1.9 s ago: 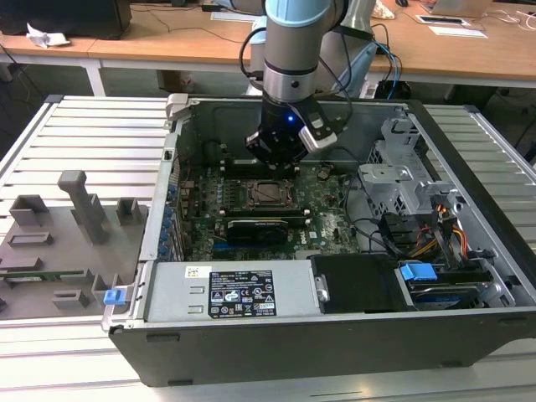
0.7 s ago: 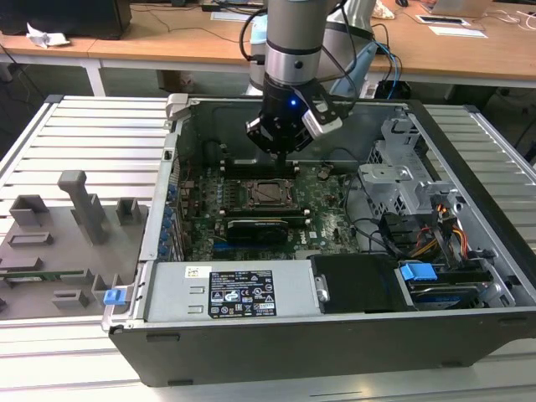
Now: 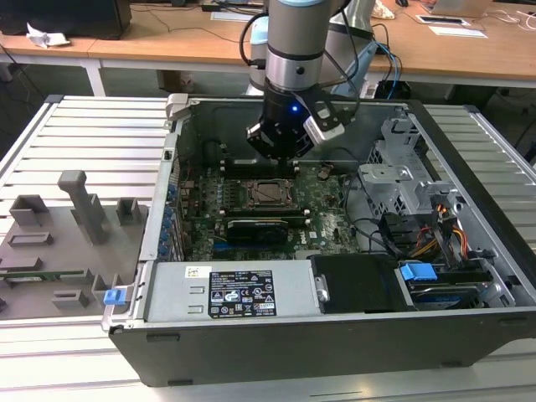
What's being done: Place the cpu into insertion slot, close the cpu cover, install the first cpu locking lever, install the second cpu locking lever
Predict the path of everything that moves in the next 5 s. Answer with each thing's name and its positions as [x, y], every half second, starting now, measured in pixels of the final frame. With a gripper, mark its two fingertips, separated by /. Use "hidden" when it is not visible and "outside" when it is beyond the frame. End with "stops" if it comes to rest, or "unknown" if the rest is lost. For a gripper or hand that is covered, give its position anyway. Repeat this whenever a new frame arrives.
gripper: [281, 174]/[280, 174] [282, 179]/[281, 179] [281, 184]/[281, 184] [282, 188]/[281, 188] [282, 191]/[282, 191] [282, 193]/[281, 193] [278, 195]/[278, 195] [273, 196]/[273, 196] [265, 200]/[265, 200] [263, 201]/[262, 201] [259, 203]/[259, 203]

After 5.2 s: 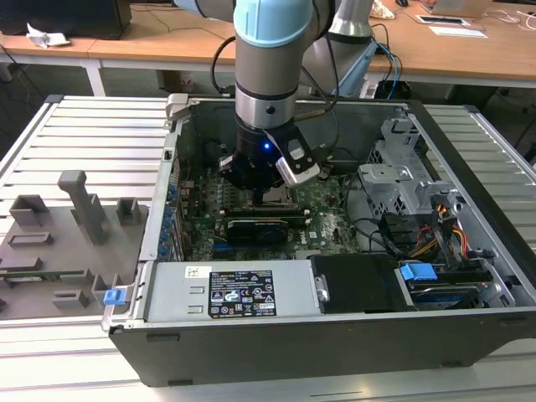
gripper: [258, 203]/[258, 203] [256, 204]/[255, 204] [254, 207]/[254, 207] [252, 206]/[251, 206] [250, 207]/[250, 207] stops

